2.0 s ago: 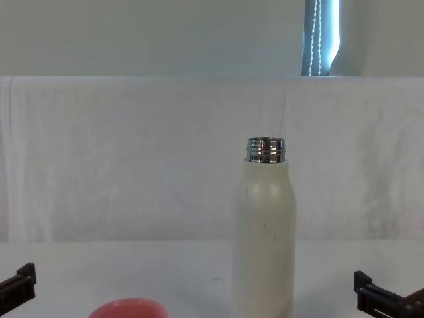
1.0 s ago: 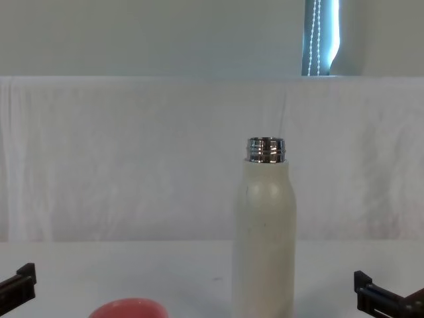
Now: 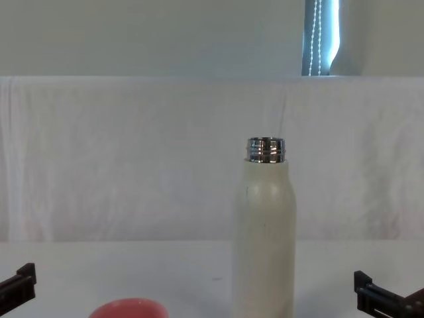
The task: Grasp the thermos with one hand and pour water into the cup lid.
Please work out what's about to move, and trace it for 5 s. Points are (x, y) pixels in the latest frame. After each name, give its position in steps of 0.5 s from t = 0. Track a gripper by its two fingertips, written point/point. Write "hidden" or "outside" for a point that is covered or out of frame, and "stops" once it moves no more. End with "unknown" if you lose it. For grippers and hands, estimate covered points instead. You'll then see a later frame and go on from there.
white thermos: (264, 241) (264, 241) (264, 241) (264, 241) (264, 241) (264, 241) (261, 241) (261, 237) (271, 222) (274, 212) (274, 212)
robot's right gripper: (357, 267)/outside (357, 268)/outside (317, 268)/(382, 258) (277, 256)/(339, 246) (246, 255)/(306, 243) (236, 253)/(293, 241) (227, 256)/(283, 247) (227, 256)/(280, 249) (237, 228)/(291, 223) (239, 222)/(293, 216) (238, 222)/(293, 217)

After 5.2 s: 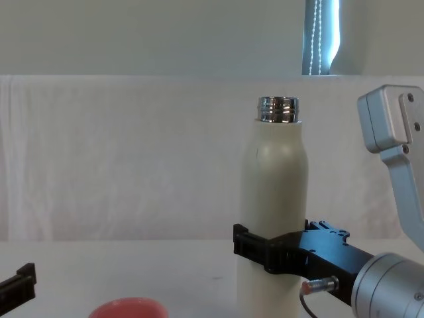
white thermos: (274, 213) (274, 213) (263, 215) (255, 221) (246, 227) (247, 232) (250, 241) (253, 249) (255, 254) (257, 250) (259, 248)
robot's right gripper: (238, 222)/(293, 217) (238, 222)/(292, 217) (229, 229)/(284, 215) (231, 239)/(281, 203) (233, 253)/(272, 201) (241, 259)/(270, 201) (245, 273)/(265, 212) (250, 285)/(263, 222) (255, 285)/(263, 222) (259, 280)/(264, 216) (261, 277)/(265, 214)

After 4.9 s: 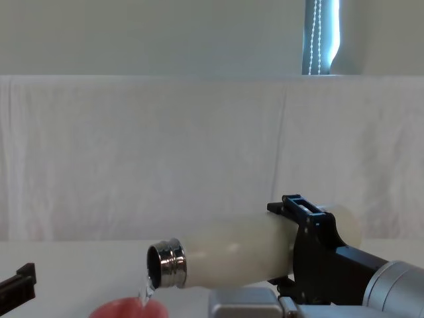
white thermos: (258, 248) (262, 247) (263, 252) (262, 252) (263, 247) (267, 237) (277, 236) (290, 242) (302, 242) (305, 241) (296, 235)
robot's right gripper: (260, 278)/(265, 214) (264, 278)/(269, 214) (264, 285)/(273, 221) (261, 285)/(273, 220) (259, 279)/(275, 215) (259, 266)/(289, 205) (262, 260)/(299, 202) (268, 269)/(312, 218) (272, 274)/(323, 235) (272, 265)/(326, 244) (262, 253)/(315, 244)

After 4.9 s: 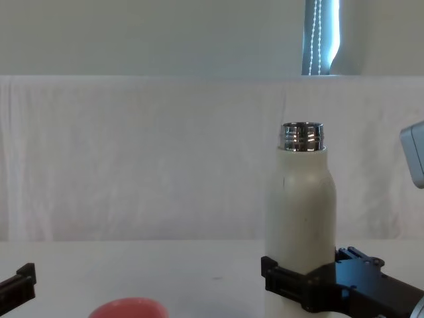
white thermos: (300, 235) (281, 232) (261, 232) (253, 235) (250, 239) (251, 240) (258, 241) (265, 241) stops
robot's right gripper: (265, 254)/(319, 243) (247, 249)/(299, 241) (227, 246)/(279, 237) (221, 248)/(272, 240) (218, 255)/(269, 246) (218, 258)/(272, 248) (233, 256)/(289, 245) (260, 257)/(319, 248) (296, 271)/(360, 261) (331, 282)/(397, 272) (324, 284)/(390, 274)

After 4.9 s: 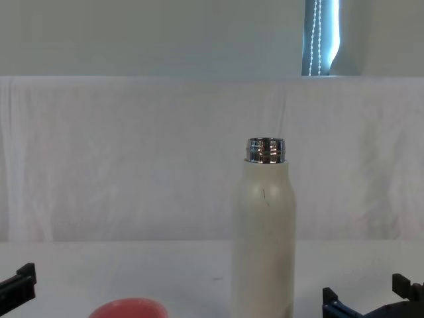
robot's right gripper: (326, 284)/(392, 274) (321, 282)/(387, 270) (317, 282)/(380, 268) (314, 288)/(375, 273) (316, 286)/(379, 272) (314, 291)/(377, 278) stops

